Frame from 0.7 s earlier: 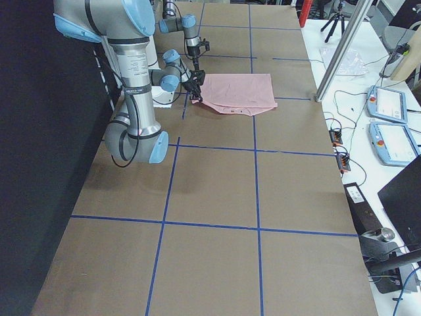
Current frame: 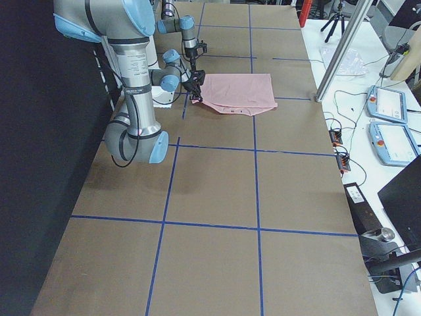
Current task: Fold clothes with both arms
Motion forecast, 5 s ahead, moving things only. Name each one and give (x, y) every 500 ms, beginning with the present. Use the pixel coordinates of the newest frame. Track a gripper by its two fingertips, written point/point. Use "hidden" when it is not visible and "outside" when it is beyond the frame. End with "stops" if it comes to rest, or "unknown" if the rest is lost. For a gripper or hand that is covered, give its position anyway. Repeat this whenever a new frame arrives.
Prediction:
pink shirt: (237, 93) (237, 93) (237, 93) (234, 93) (223, 93) (219, 94) (219, 96) (220, 98) (222, 98) (225, 99) (226, 99)
robot's left gripper: (195, 75)/(195, 78) (194, 76)/(194, 78) (193, 77)/(193, 78) (193, 75)/(193, 76) (187, 60)/(187, 60) (184, 49)/(184, 49) (199, 52)/(199, 52) (216, 59)/(216, 59) (231, 66)/(231, 66) (256, 60)/(255, 65) (257, 53)/(255, 60)
robot's right gripper: (202, 101)/(202, 101) (202, 101)/(202, 101) (202, 100)/(202, 101) (202, 99)/(202, 100) (193, 87)/(193, 88) (185, 78)/(185, 78) (195, 82)/(195, 83) (214, 89)/(213, 89) (231, 96)/(230, 97) (263, 102)/(262, 108) (269, 100)/(270, 110)

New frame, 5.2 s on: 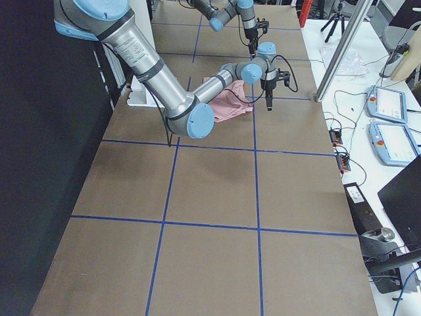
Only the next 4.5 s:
robot's left gripper: (257, 51)/(254, 59) (256, 43)/(251, 50) (261, 15)/(254, 23) outside/(250, 2) outside outside stops
robot's right gripper: (269, 100)/(270, 110) (269, 106)/(272, 118) (267, 137)/(275, 152) (244, 186)/(250, 206) (222, 205)/(224, 228) (216, 208)/(217, 231) stops

